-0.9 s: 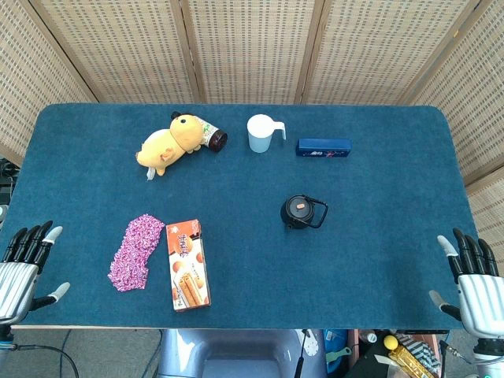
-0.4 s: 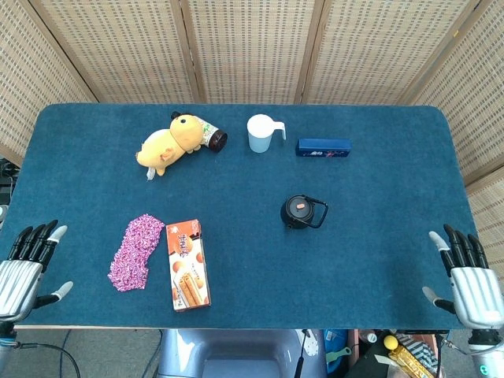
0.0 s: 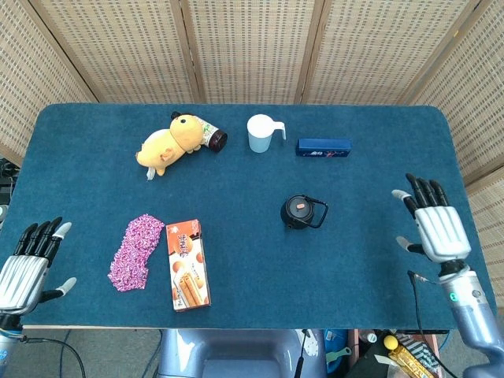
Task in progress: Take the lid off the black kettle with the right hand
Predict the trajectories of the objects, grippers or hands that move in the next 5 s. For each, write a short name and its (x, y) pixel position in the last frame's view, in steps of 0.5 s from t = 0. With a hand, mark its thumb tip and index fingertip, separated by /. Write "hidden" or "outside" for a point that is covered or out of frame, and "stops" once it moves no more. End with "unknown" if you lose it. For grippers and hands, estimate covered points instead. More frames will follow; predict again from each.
black kettle lid with orange knob: (299, 207) (299, 207) (299, 207) (299, 207) (299, 207) (299, 207) (300, 206) (297, 211) (295, 249) (299, 266) (302, 269)
left robot hand: (75, 280)/(70, 224) (70, 273)/(64, 218) (70, 273)/(64, 217) (70, 273)/(64, 218) (69, 273)/(62, 217) (68, 272)/(61, 217) (68, 272)/(61, 217) (69, 273)/(62, 218) (70, 276)/(63, 221) stops
right robot hand: (398, 238)/(393, 191) (324, 207)/(320, 191) (308, 212)/(303, 200) (299, 210)/(296, 201) (301, 210)/(298, 201) (301, 209)/(299, 203) (302, 208)/(299, 202) (300, 213)/(296, 207) (298, 250)/(294, 244) (304, 270)/(285, 247) (329, 265)/(307, 225)

